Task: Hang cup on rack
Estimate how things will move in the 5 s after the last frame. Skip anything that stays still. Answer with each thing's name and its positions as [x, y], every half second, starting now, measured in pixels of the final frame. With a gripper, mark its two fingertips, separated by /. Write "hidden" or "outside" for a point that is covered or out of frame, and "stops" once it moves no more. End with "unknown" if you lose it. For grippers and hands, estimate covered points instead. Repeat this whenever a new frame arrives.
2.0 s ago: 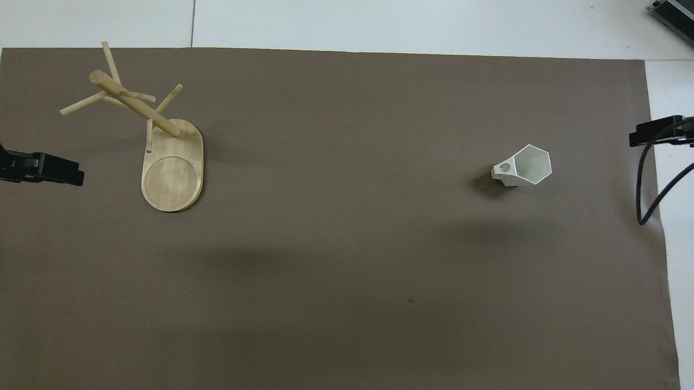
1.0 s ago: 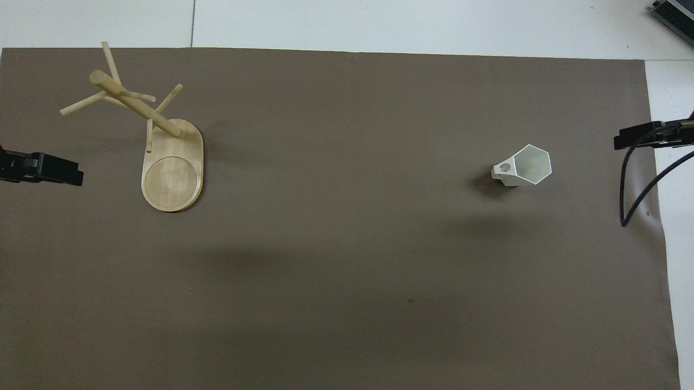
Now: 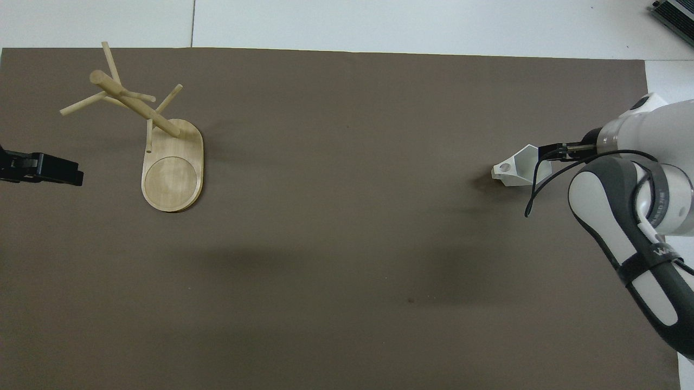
white hexagonal cup: [524, 166] [524, 166] [526, 164] [528, 165] [511, 150] [443, 154] [378, 161] [328, 169] [288, 184] [263, 188] [259, 184]
robot's left gripper: [72, 174]/[12, 172] [72, 174]/[12, 172] [72, 174]/[12, 172] [72, 174]/[12, 172] [72, 174]/[12, 172] [72, 174]/[12, 172] [72, 174]/[12, 172] [72, 174]/[12, 172] [83, 175]/[23, 171] [126, 172]/[69, 159] [140, 194]/[102, 155]
robot's right gripper: [580, 155]/[539, 156] [572, 162]/[533, 161] [555, 164]/[539, 163] [547, 164]/[546, 164] [535, 150]/[534, 150] [465, 152]/[464, 152] [397, 160]/[396, 160] [351, 167]/[350, 167] [308, 184]/[307, 184] [289, 187]/[288, 187] [286, 185]/[285, 184]

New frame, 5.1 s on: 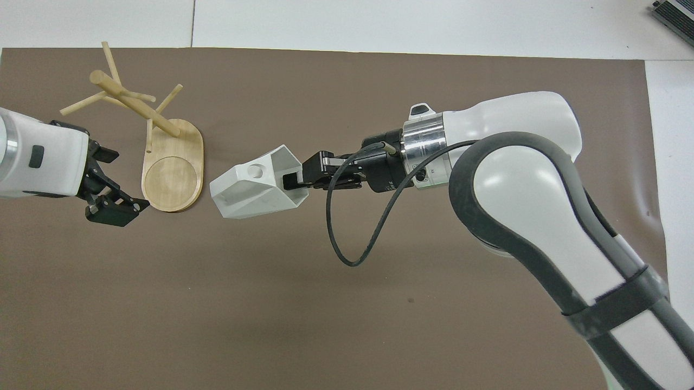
white hexagonal cup: [259, 183] [260, 182] [259, 180] [253, 176] [255, 176] [254, 177] [247, 171] [225, 160] [204, 148] [195, 133] [192, 122]
robot's left gripper: [139, 200]/[109, 155] [161, 217]/[143, 166] [191, 225]/[177, 172] [229, 221]/[213, 166] [244, 217]/[225, 164] [242, 210]/[227, 168] [239, 206]/[223, 168] [216, 196]/[194, 164] [203, 183]/[172, 165] [206, 161]/[176, 152] [209, 146]/[179, 142]
robot's right gripper: [287, 183]/[286, 183] [287, 182]/[286, 182] [287, 181]/[286, 180] [282, 178]/[280, 177] [282, 178]/[281, 177] [282, 180]/[281, 179] [287, 179]/[276, 174] [315, 172]/[284, 157] [433, 130]/[397, 128] [544, 115]/[501, 120] [614, 118]/[563, 122]

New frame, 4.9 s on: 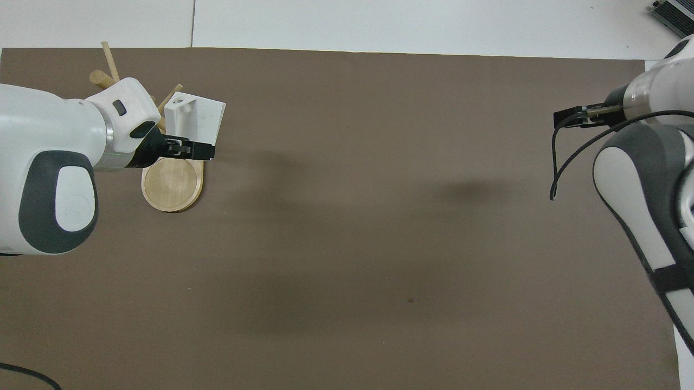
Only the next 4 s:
white hexagonal cup: [194, 122] [181, 118] [163, 114] [155, 112] stops
robot's left gripper: [209, 148]/[179, 143] [199, 139]/[169, 138] [183, 133]/[154, 135] [175, 132]/[146, 136] [174, 129]/[136, 135] [141, 152]/[94, 151] [88, 157]/[30, 152] [68, 162]/[6, 157] [70, 180]/[9, 175]
robot's right gripper: [606, 118]/[557, 122] [650, 126]/[594, 129] [678, 141]/[618, 142] stops

